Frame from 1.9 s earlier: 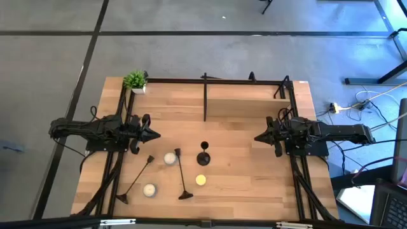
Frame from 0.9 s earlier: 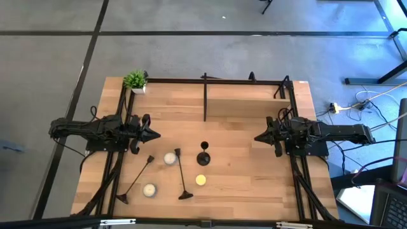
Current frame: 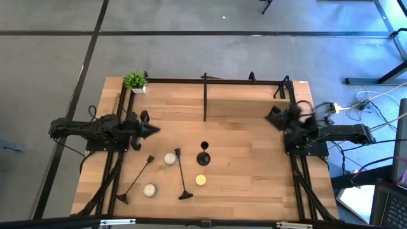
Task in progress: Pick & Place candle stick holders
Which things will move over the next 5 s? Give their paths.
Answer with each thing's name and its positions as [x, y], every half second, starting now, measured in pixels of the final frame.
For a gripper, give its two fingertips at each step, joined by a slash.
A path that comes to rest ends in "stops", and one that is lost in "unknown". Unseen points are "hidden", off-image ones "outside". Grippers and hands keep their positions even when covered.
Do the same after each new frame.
robot's left gripper: [161, 129]/[161, 129] [127, 84]/[127, 84] [133, 94]/[133, 94] [139, 81]/[139, 81] [150, 70]/[150, 70] [155, 85]/[155, 85] [163, 78]/[163, 78] [203, 88]/[203, 88] [223, 98]/[223, 99] [224, 95]/[223, 102] [228, 91]/[227, 99]
robot's right gripper: [266, 116]/[266, 116] [300, 101]/[300, 101] [312, 97]/[312, 97] [287, 93]/[287, 93] [259, 105]/[259, 105] [257, 109]/[257, 109] [256, 106]/[256, 106] [249, 96]/[249, 96] [241, 101]/[241, 100] [246, 105]/[246, 99] [247, 105]/[248, 97]

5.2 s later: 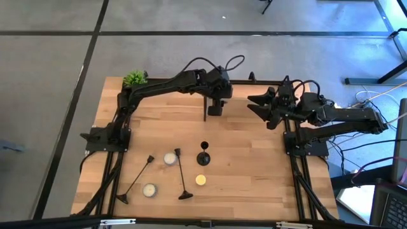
wooden shelf with black metal frame: [244, 106] [244, 106] [244, 104] [242, 89] [247, 50] [260, 35] [267, 31] [271, 39] [275, 48] [278, 59] [278, 64]
robot's left gripper: [228, 96]/[227, 104] [229, 96]/[228, 104] [228, 100]/[228, 101] [227, 86]/[227, 88] [223, 51]/[223, 52] [224, 36]/[224, 37] [221, 31]/[221, 32] [226, 45]/[226, 46] [228, 49]/[228, 50] [231, 57]/[231, 58] [236, 66]/[235, 67]
robot's right gripper: [247, 105]/[248, 98] [247, 105]/[247, 98] [247, 106]/[247, 98] [251, 106]/[249, 98] [252, 106]/[250, 97] [258, 105]/[252, 97] [268, 79]/[269, 72] [287, 66]/[286, 59] [299, 68]/[294, 60] [298, 69]/[292, 61] [290, 70]/[285, 63]

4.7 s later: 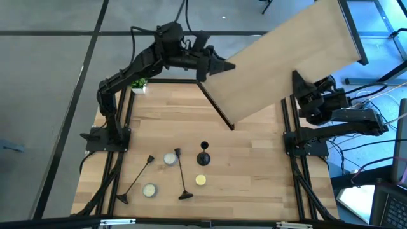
wooden shelf with black metal frame: [280, 65] [277, 63] [272, 62] [261, 70] [258, 80] [252, 90] [245, 99] [244, 104] [240, 105] [234, 106] [231, 111]
robot's left gripper: [235, 65]/[235, 66] [233, 63]/[233, 63] [232, 62]/[232, 63] [228, 64]/[227, 67] [215, 58]/[213, 62] [217, 75]/[214, 81] [217, 93]/[213, 99] [217, 99]/[213, 104] [218, 95]/[215, 101] [219, 93]/[217, 96] [219, 92]/[217, 96]
robot's right gripper: [293, 70]/[287, 62] [287, 70]/[283, 65] [281, 68]/[279, 67] [270, 73]/[269, 73] [268, 71]/[268, 71] [256, 85]/[256, 85] [247, 92]/[247, 92] [245, 96]/[245, 96] [240, 96]/[240, 97] [237, 94]/[237, 94] [234, 99]/[234, 100]

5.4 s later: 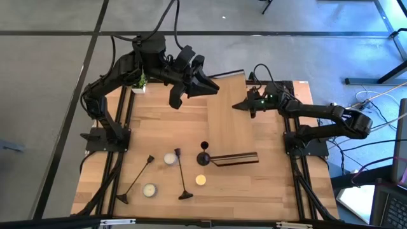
robot's left gripper: [219, 89]/[218, 92] [219, 89]/[218, 92] [219, 89]/[218, 92] [219, 91]/[218, 94] [218, 93]/[217, 95] [213, 99]/[212, 101] [203, 119]/[202, 121] [188, 158]/[187, 160] [189, 173]/[189, 175] [188, 168]/[188, 170] [187, 171]/[187, 171]
robot's right gripper: [232, 106]/[232, 106] [232, 106]/[233, 107] [233, 109]/[234, 111] [233, 111]/[236, 115] [241, 111]/[245, 115] [252, 106]/[253, 110] [272, 100]/[264, 100] [274, 125]/[264, 122] [242, 156]/[241, 153] [233, 179]/[233, 179] [235, 172]/[235, 172]

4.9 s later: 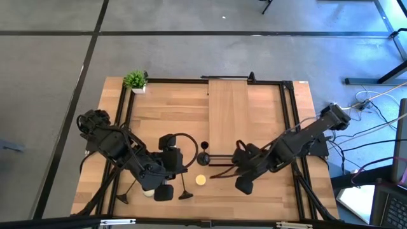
wooden shelf with black metal frame: [230, 118] [230, 117] [230, 112] [229, 107] stops
robot's left gripper: [187, 171]/[187, 171] [187, 171]/[187, 171] [185, 172]/[185, 172] [185, 173]/[185, 174] [185, 173]/[185, 173] [182, 172]/[182, 172] [182, 172]/[182, 173] [172, 172]/[172, 173] [176, 165]/[176, 165] [182, 189]/[182, 190] [189, 183]/[191, 188]
robot's right gripper: [236, 173]/[236, 173] [233, 165]/[233, 165] [232, 152]/[232, 152] [230, 146]/[230, 146] [230, 142]/[230, 142] [232, 157]/[232, 157] [218, 175]/[218, 175] [209, 172]/[209, 172] [208, 164]/[208, 164] [234, 138]/[234, 138] [241, 142]/[241, 142]

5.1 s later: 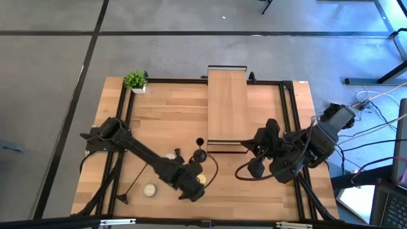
yellow candle: [201, 180] hidden hidden hidden hidden hidden hidden hidden hidden hidden [217, 109]
robot's left gripper: [192, 176]/[196, 181] [200, 172]/[206, 178] [193, 175]/[198, 180] [193, 173]/[198, 178] [194, 174]/[198, 178] [195, 177]/[198, 180] [196, 180]/[196, 180] [209, 181]/[209, 181] [213, 150]/[213, 150] [210, 107]/[210, 107] [213, 102]/[213, 102]
robot's right gripper: [242, 143]/[242, 143] [244, 141]/[244, 141] [244, 141]/[244, 141] [244, 140]/[244, 140] [244, 140]/[244, 140] [244, 140]/[244, 140] [244, 140]/[244, 140] [244, 140]/[244, 140] [244, 139]/[244, 139] [246, 133]/[246, 133] [246, 122]/[246, 122]

